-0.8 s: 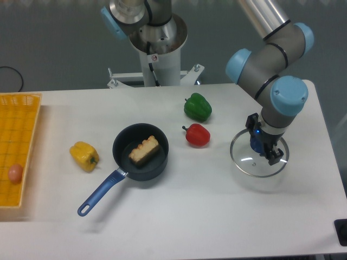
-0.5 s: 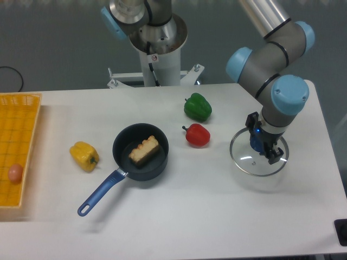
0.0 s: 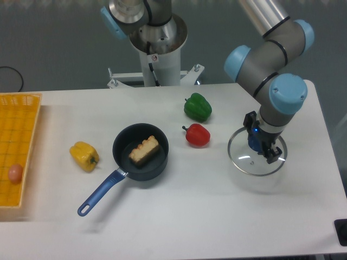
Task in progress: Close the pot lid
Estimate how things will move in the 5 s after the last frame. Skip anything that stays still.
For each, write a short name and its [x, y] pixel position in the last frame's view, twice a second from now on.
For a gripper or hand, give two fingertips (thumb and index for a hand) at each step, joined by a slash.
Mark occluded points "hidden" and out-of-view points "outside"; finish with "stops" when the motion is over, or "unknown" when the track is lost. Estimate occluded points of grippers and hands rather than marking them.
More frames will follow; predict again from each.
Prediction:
glass lid with blue knob: [257, 151] [235, 147] [213, 143] [179, 142] [162, 142] [149, 141] [141, 142] [141, 143] [140, 145] stops
gripper: [262, 154]/[252, 139] [245, 150]/[234, 134] [216, 146]/[206, 130] [183, 145]/[173, 129] [165, 146]/[156, 130] [150, 144]/[140, 129] [143, 145]/[134, 130] [144, 148]/[135, 133] [142, 148]/[133, 133] stops

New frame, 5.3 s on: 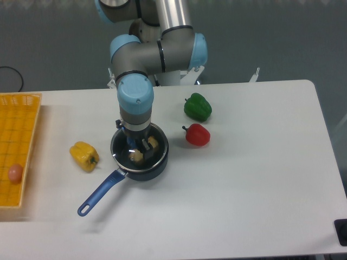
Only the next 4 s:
glass lid with blue knob: [139, 147] [139, 147] [139, 147] [138, 147] [138, 147] [138, 147] [138, 147] [138, 152] [137, 188]
dark saucepan with blue handle: [136, 157] [136, 157] [137, 157] [137, 157] [137, 157] [137, 157] [137, 157] [136, 162] [133, 197]
piece of bread: [144, 151] [144, 151] [144, 150] [144, 149] [144, 149] [144, 149] [144, 149] [144, 154] [144, 189]
human hand: outside outside outside outside outside outside [109, 203]/[98, 190] [105, 208]/[99, 193] [88, 242]/[86, 224]
gripper: [141, 150]/[132, 135] [141, 150]/[132, 135] [142, 150]/[133, 136] [143, 152]/[132, 134] [145, 155]/[131, 131] [162, 150]/[145, 128] [246, 143]/[230, 119] [274, 145]/[262, 120] [281, 148]/[269, 123]

